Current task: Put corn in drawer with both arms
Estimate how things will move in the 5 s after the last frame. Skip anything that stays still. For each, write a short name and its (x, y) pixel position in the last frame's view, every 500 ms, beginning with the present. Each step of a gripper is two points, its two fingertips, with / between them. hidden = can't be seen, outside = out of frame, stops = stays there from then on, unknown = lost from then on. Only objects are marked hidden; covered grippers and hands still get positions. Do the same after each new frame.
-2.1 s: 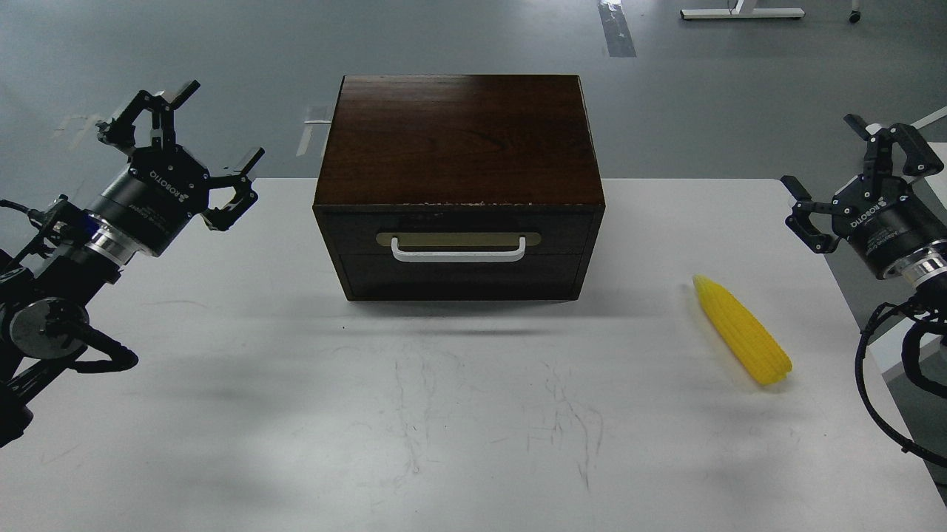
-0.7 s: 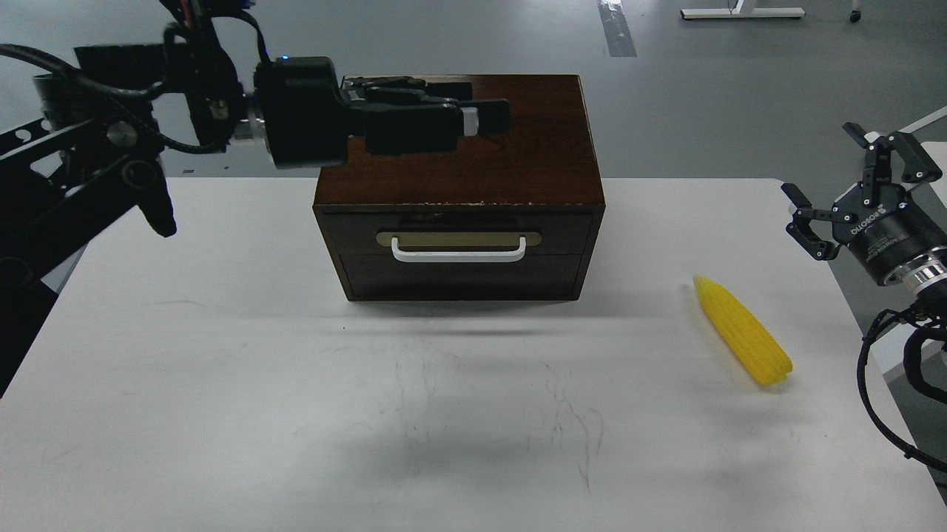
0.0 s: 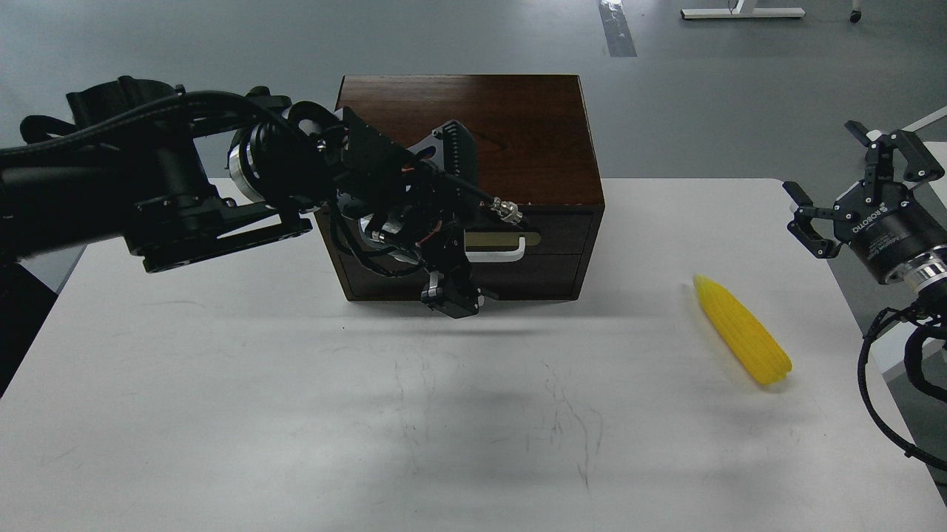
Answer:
wooden drawer with white handle: (459, 239) (459, 239) (459, 239) (459, 239) (459, 239) (461, 248) (463, 257) (466, 266) stops
robot's left gripper: (490, 294)/(484, 226) (461, 298)/(456, 233) (455, 307)/(449, 243) (454, 314)/(449, 250) (451, 321)/(447, 257) (462, 347)/(463, 281) (471, 377)/(477, 308) (470, 401)/(481, 329) (463, 405)/(473, 333) (466, 403)/(476, 332) (457, 389)/(471, 318)

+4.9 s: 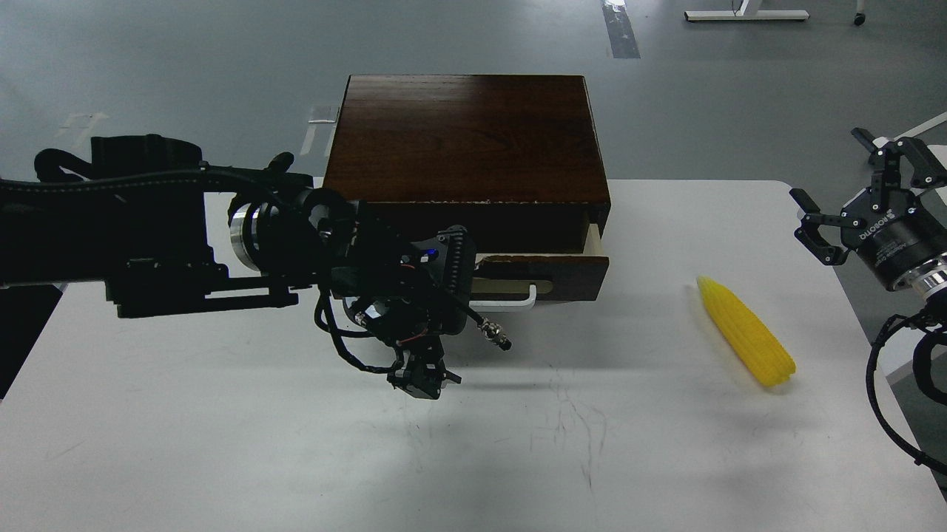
robot's left gripper: (461, 389)/(474, 318) (416, 385)/(436, 317) (418, 387)/(446, 320) (430, 385)/(461, 319) (433, 384)/(465, 318) (439, 378)/(473, 311) (454, 347)/(483, 270) (499, 287)/(467, 251) (341, 47)/(358, 123) (225, 46)/(275, 115) (245, 50)/(294, 117)
robot's right gripper: (859, 133)/(799, 188) (858, 135)/(798, 190) (859, 134)/(799, 189) (860, 133)/(800, 188) (860, 136)/(800, 191) (861, 136)/(801, 191) (865, 138)/(805, 192) (870, 149)/(810, 203) (896, 153)/(837, 209) (860, 177)/(854, 230) (760, 302)/(801, 312)

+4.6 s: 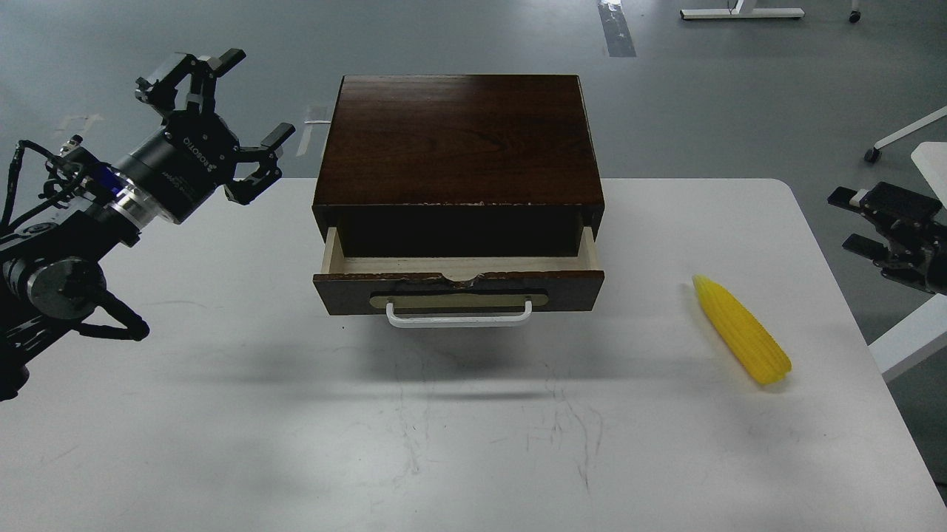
yellow corn cob: (744, 331) (742, 332) (740, 332) (732, 302) (676, 168) (488, 155) (439, 197) (447, 223) (454, 254) (456, 243) (456, 245)
robot's left gripper: (231, 47)/(282, 115) (248, 50)/(298, 118) (249, 47)/(298, 115) (250, 47)/(300, 115) (250, 45)/(300, 113) (242, 34)/(294, 104) (235, 27)/(289, 97) (226, 24)/(281, 95) (224, 21)/(280, 92) (225, 25)/(280, 95) (233, 31)/(287, 101)
robot's right gripper: (830, 198)/(845, 240) (757, 313)/(801, 319) (731, 336)/(763, 338) (735, 343)/(735, 343) (707, 170)/(707, 170) (498, 175)/(498, 175) (474, 210)/(474, 210) (479, 248)/(483, 215) (481, 257)/(487, 209) (464, 175)/(495, 120) outside/(602, 39)

